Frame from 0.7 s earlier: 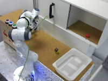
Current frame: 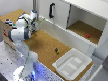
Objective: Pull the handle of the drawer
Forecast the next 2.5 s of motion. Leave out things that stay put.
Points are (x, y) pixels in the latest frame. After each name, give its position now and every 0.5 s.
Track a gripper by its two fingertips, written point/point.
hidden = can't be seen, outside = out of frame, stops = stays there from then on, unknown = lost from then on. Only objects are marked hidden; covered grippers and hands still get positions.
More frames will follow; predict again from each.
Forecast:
gripper: (33, 30)/(29, 27) (33, 31)/(29, 27) (33, 32)/(29, 28) (33, 32)/(29, 28) (31, 31)/(30, 29) (31, 31)/(30, 30)

